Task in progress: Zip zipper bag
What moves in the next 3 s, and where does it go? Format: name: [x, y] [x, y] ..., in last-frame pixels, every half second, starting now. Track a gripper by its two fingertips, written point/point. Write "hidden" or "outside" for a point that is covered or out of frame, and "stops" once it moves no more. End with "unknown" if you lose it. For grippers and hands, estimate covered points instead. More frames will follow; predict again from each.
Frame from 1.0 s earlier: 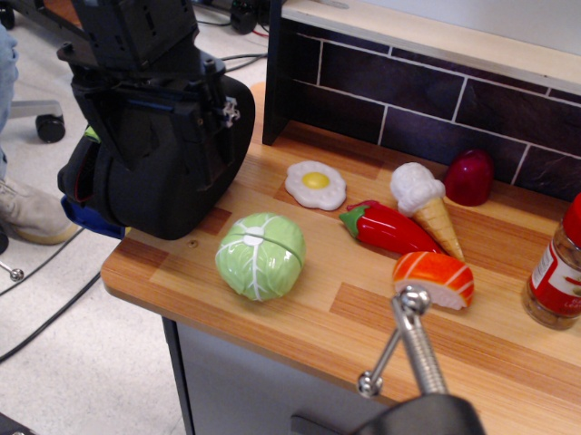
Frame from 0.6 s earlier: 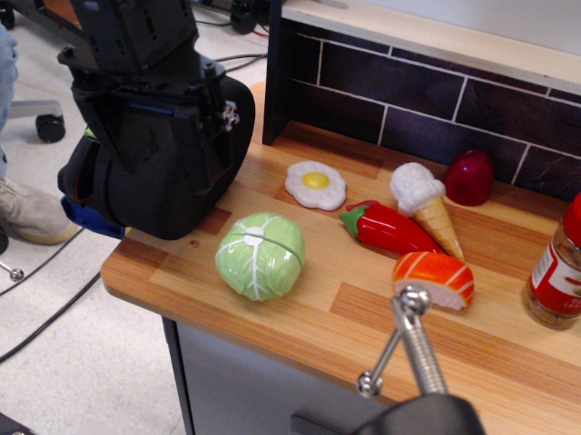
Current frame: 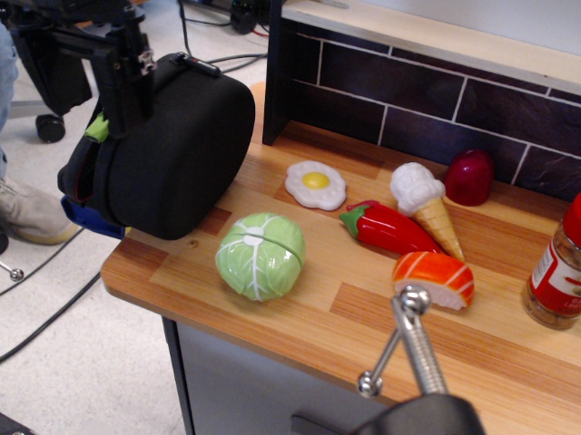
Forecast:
black robot gripper: [65, 112]/[127, 136] [62, 114]/[117, 139] [70, 123]/[112, 141] [79, 132]/[107, 143] [87, 140]/[102, 145] [72, 185]/[86, 192] [56, 229]/[70, 239]

